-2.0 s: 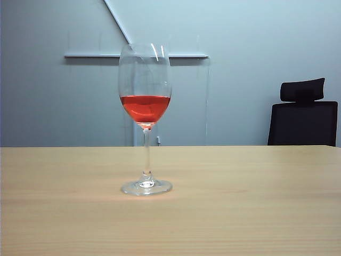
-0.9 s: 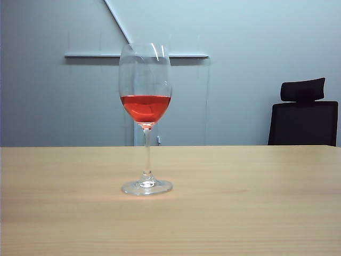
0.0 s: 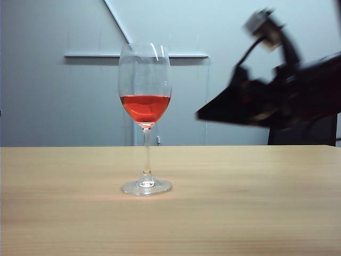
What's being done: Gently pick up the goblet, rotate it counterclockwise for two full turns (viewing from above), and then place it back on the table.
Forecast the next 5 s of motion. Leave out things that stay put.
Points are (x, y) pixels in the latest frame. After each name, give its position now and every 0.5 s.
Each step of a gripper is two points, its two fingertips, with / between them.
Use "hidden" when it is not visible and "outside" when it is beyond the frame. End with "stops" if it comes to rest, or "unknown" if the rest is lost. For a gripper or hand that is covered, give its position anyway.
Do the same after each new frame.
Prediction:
goblet with red liquid: (145, 118) (145, 118) (145, 118) (144, 118) (143, 118) (142, 117) (143, 114) (155, 111) (177, 116) (169, 109) (149, 96)
robot's right gripper: (206, 110)/(235, 115) (158, 123)/(183, 129) (125, 134)/(151, 138) (121, 136)/(143, 139) (129, 133)/(139, 135) (133, 133)/(138, 134) (135, 135)/(138, 135) (146, 129)/(148, 130) (165, 130)/(167, 132) (161, 121)/(164, 123) (145, 113)/(147, 114)

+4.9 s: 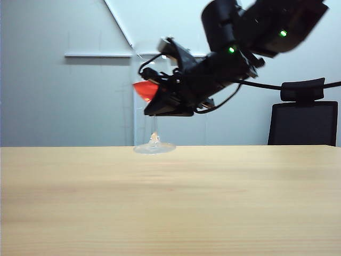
goblet with red liquid: (152, 97) (121, 89) (172, 53) (183, 75) (180, 88) (178, 88) (158, 40) (171, 24) (201, 45) (210, 76) (199, 92)
robot's right gripper: (147, 113)/(149, 113) (119, 109)/(121, 109) (168, 66)/(169, 68) (177, 86)/(179, 89) (173, 100)/(175, 101) (176, 109)/(178, 109) (155, 60)/(156, 60) (165, 41)/(166, 42) (192, 57)/(194, 59) (204, 92)/(206, 94) (194, 105)/(196, 106)

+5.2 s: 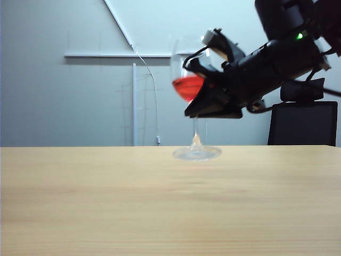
goblet with red liquid: (195, 97) (167, 90) (159, 92) (159, 101) (161, 115) (162, 115) (162, 115) (163, 117) (165, 117) (168, 118) (169, 118)
robot's right gripper: (187, 113)/(189, 114) (157, 97)/(159, 98) (155, 111)/(157, 112) (154, 119)/(156, 119) (154, 135)/(156, 135) (154, 135)/(156, 135) (155, 131)/(157, 130) (155, 135)/(157, 134) (159, 134)/(161, 134) (158, 131)/(167, 130) (157, 136)/(171, 135)

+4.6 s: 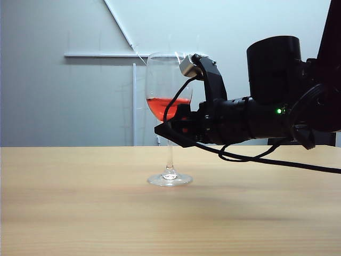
robot's right gripper: (157, 131)/(167, 130) (157, 135)/(175, 134) (176, 135)/(199, 134) (215, 110)/(240, 112) (255, 61)/(255, 61) (269, 65)/(269, 65) (270, 67)/(270, 67) (298, 50)/(298, 50) outside outside outside

